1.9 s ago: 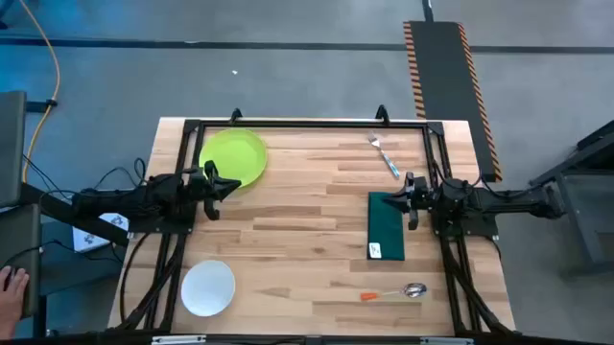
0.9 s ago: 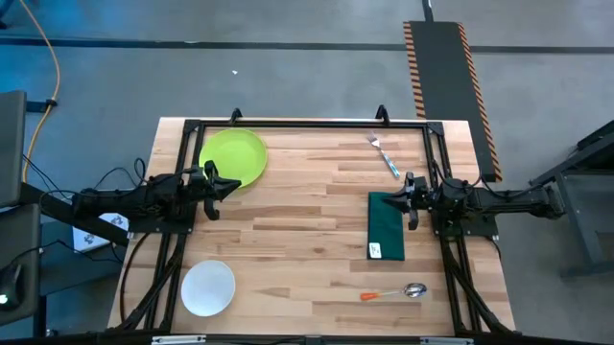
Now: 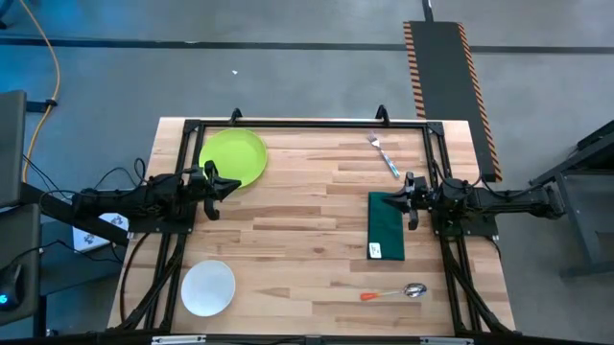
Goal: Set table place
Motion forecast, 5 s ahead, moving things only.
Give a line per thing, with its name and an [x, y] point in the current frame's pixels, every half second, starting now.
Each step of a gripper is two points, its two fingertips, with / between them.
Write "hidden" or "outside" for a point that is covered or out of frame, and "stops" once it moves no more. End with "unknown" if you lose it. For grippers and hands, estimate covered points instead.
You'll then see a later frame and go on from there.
robot's left gripper: [241, 184]/[241, 184] [241, 184]/[241, 184] [241, 184]/[241, 184] [241, 184]/[241, 184] [241, 185]/[241, 185] [241, 184]/[241, 185] [242, 195]/[242, 195] [242, 183]/[242, 193] [239, 178]/[239, 190] [237, 149]/[240, 163] [249, 129]/[253, 145]

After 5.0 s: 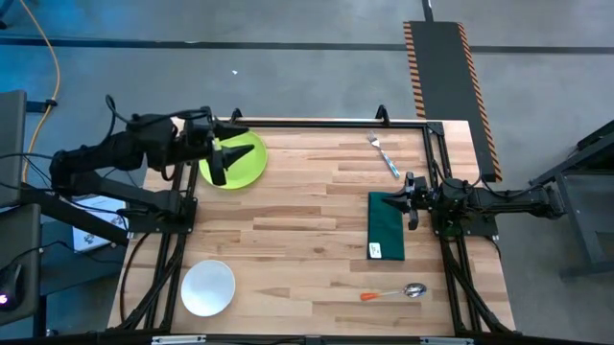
robot's left gripper: [249, 130]/[254, 145] [250, 131]/[254, 147] [249, 131]/[254, 146] [249, 129]/[254, 145] [249, 129]/[254, 145] [250, 130]/[254, 146] [250, 136]/[254, 152] [251, 142]/[255, 158] [260, 152]/[263, 165] stops
robot's right gripper: [380, 199]/[380, 199] [380, 199]/[380, 199] [380, 199]/[380, 199] [380, 199]/[380, 199] [381, 197]/[381, 197] [394, 174]/[394, 174] [400, 160]/[400, 160] [395, 159]/[395, 156] [380, 160]/[383, 147] [374, 158]/[377, 147] [373, 160]/[377, 149]

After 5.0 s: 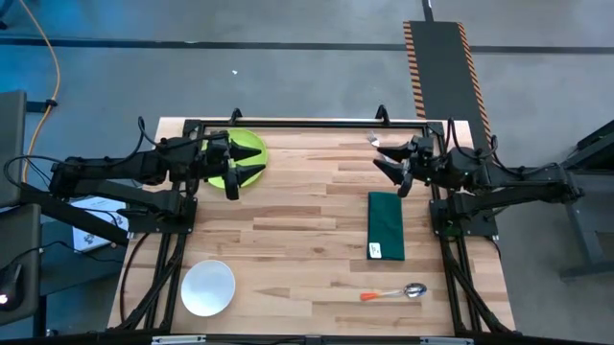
green plate: [233, 158] [233, 158] [233, 158] [233, 158] [233, 158] [233, 158] [232, 157] [231, 155] [237, 154] [281, 153] [306, 191]
robot's left gripper: [261, 152]/[265, 165] [261, 152]/[265, 165] [261, 150]/[265, 164] [257, 143]/[263, 155] [265, 152]/[272, 165] [247, 170]/[253, 182] [240, 172]/[247, 184] [242, 174]/[243, 176] [249, 172]/[249, 173] [275, 164]/[275, 164] [285, 208]/[285, 208]

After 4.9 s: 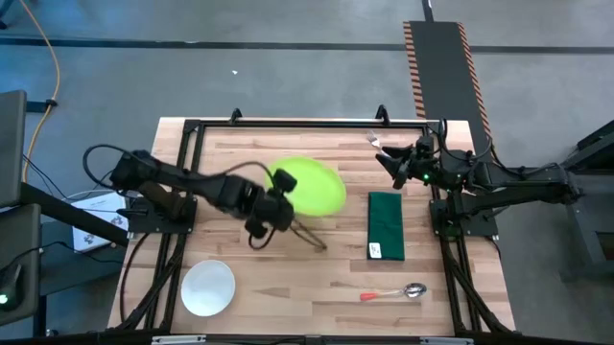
green plate: [306, 186] [307, 210] [308, 225] stops
robot's left gripper: [285, 200]/[285, 200] [282, 230]/[281, 230] [282, 244]/[282, 244] [285, 243]/[279, 249] [273, 220]/[268, 230] [279, 157]/[282, 168] [265, 155]/[264, 164] [263, 153]/[262, 163] [264, 154]/[263, 164] [264, 157]/[263, 167] [249, 219]/[246, 231]
robot's right gripper: [376, 155]/[381, 148] [376, 154]/[381, 148] [376, 154]/[381, 149] [376, 154]/[381, 149] [376, 154]/[381, 149] [375, 156]/[381, 149] [372, 164]/[376, 154] [373, 180]/[372, 167] stops

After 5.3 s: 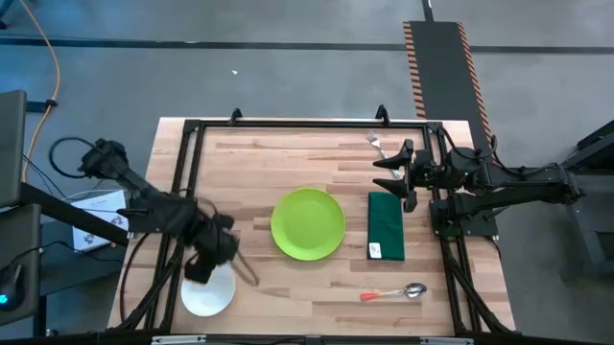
white bowl: [208, 287] [208, 287] [227, 269] [247, 251] [272, 227] [320, 178] [321, 177] [318, 182] [315, 189] [313, 211] [311, 224]
robot's left gripper: [224, 251]/[218, 263] [216, 255]/[212, 266] [215, 258]/[213, 263] [219, 261]/[218, 261] [272, 192]/[272, 192] [309, 161]/[309, 161] [312, 161]/[312, 161] [312, 163]/[312, 163] [301, 173]/[301, 173] [301, 201]/[301, 201] [300, 202]/[300, 202]

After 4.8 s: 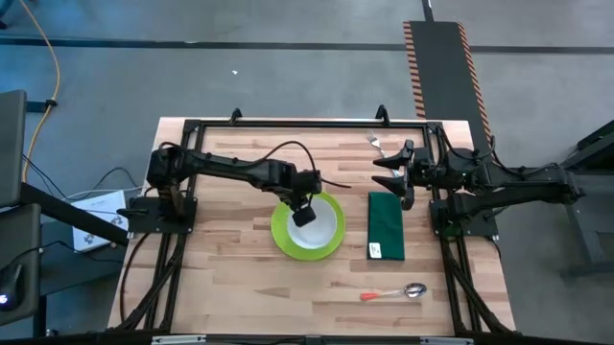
robot's left gripper: [302, 201]/[302, 201] [300, 201]/[300, 201] [300, 200]/[301, 201] [298, 195]/[301, 201] [303, 144]/[306, 156] [267, 135]/[270, 148] [262, 153]/[262, 164] [262, 150]/[262, 162] stops
robot's right gripper: [371, 177]/[373, 163] [371, 177]/[373, 163] [371, 177]/[373, 163] [371, 177]/[373, 163] [372, 177]/[373, 163] [371, 177]/[373, 163] [372, 176]/[373, 162] [372, 176]/[373, 162] [371, 162]/[375, 151] [380, 147]/[393, 142] [382, 156]/[393, 153]

